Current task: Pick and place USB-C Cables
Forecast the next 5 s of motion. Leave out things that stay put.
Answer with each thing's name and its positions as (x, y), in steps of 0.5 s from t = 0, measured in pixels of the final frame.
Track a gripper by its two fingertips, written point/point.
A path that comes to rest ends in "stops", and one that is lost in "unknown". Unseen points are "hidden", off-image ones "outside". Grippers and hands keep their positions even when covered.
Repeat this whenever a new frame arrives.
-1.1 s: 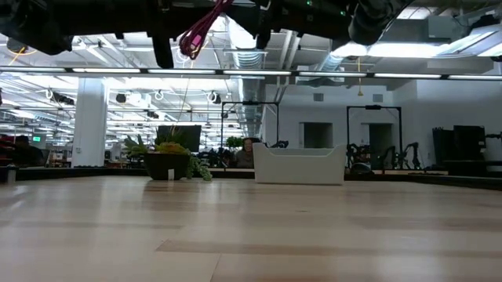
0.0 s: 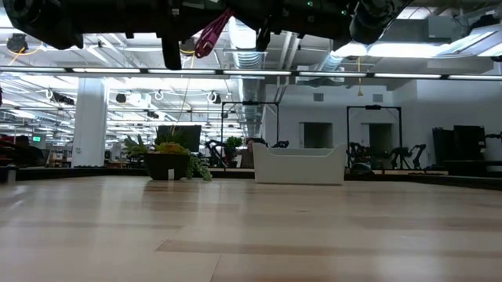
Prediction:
coiled pink USB-C cable: (212, 34) (242, 67) (272, 101) (303, 135) (293, 146) (287, 154) hidden hidden hidden hidden hidden
robot's left gripper: (225, 11)/(225, 10) (222, 25)/outside (216, 53)/(221, 27) (214, 62)/(220, 37) (213, 64)/(220, 40) (212, 69)/(219, 45) (172, 37)/(175, 12) (126, 35)/(121, 8) (130, 62)/(118, 33) (131, 72)/(118, 48) (132, 75)/(121, 50)
robot's right gripper: outside/(223, 2) (231, 20)/(231, 21) (271, 79)/(271, 80) (292, 128)/(293, 128) (286, 149)/(286, 149) (285, 152)/(285, 147) (286, 45)/(289, 48) outside/(328, 15) (347, 13)/(339, 36) (353, 35)/(346, 57) (353, 85)/(350, 104)

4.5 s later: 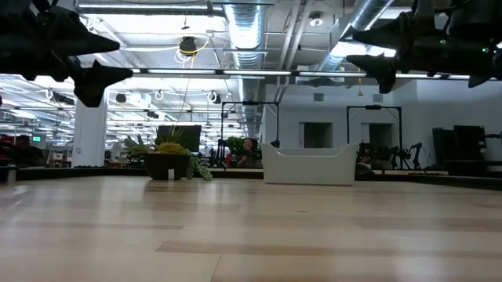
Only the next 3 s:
robot's right gripper: (353, 35)/(346, 57) (353, 85)/(350, 104) (377, 139)/(377, 154) (379, 142)/(380, 157) stops

